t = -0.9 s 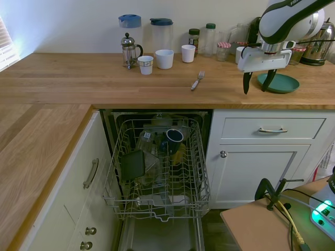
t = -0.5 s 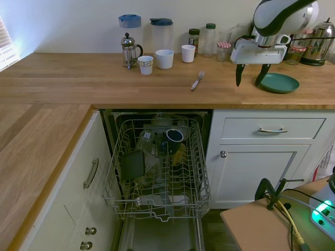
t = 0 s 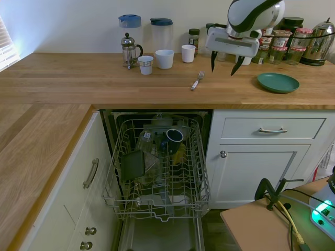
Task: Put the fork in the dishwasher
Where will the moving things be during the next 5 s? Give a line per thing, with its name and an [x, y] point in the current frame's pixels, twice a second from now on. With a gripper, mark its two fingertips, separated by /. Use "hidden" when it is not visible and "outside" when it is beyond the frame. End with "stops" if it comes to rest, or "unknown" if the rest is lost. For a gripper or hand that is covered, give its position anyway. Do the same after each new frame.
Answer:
white-handled fork: [197, 81] [197, 81] [197, 81] [197, 81] [197, 81] [197, 81] [197, 81] [194, 78] [189, 73] [177, 81] [178, 93]
robot gripper: [213, 72]/[231, 76] [193, 70]/[210, 73] [192, 72]/[208, 76] [189, 78]/[205, 81] [188, 81]/[205, 84] [190, 82]/[203, 84] [193, 82]/[200, 83] [191, 79]/[196, 80] [188, 75]/[192, 75] [175, 82]/[180, 83] [176, 95]/[180, 95]

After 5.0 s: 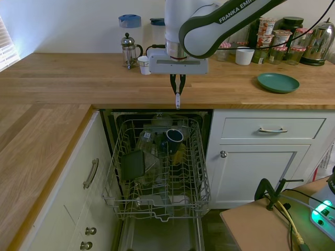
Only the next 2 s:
white-handled fork: [178, 93] [176, 110] [176, 143] [178, 159] [181, 168]
robot gripper: [176, 95]/[180, 95] [173, 112]/[178, 112] [174, 142]/[178, 142] [176, 157]/[180, 157] [178, 166]/[183, 166]

